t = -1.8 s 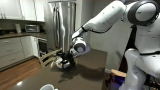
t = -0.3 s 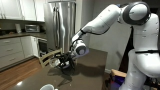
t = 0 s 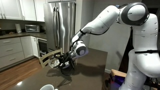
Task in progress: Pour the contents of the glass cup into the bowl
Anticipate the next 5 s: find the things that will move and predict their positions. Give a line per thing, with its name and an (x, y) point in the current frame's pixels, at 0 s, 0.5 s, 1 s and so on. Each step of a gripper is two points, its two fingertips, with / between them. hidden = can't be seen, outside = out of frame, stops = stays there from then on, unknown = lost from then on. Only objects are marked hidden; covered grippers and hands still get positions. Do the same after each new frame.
clear glass cup: (54, 63) (54, 63) (53, 64) (53, 66) (52, 67) (52, 68) (50, 69) (50, 69) (50, 70) (51, 70) (51, 71)
gripper: (53, 67)/(50, 60) (53, 67)/(50, 59) (52, 69)/(50, 61) (51, 72)/(49, 64) (51, 73)/(49, 64) (51, 74)/(49, 65) (48, 75)/(47, 66) (48, 74)/(48, 65) (48, 74)/(48, 65) (49, 76)/(49, 67) (49, 76)/(50, 67)

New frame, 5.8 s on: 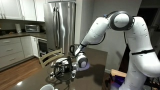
clear glass cup: (52, 73) (52, 74) (53, 76) stops
gripper: (50, 75)/(51, 67) (50, 77)/(51, 69) (51, 78)/(52, 71) (51, 79)/(52, 70) (51, 78)/(52, 70) (50, 77)/(51, 68) (52, 76)/(51, 68) (53, 74)/(50, 65) (56, 72)/(50, 64) (56, 69)/(48, 62) (56, 67)/(48, 60)

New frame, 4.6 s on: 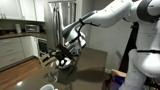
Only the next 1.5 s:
gripper: (55, 68)/(47, 61) (58, 68)/(49, 62) (60, 68)/(50, 66) (62, 66)/(51, 65)

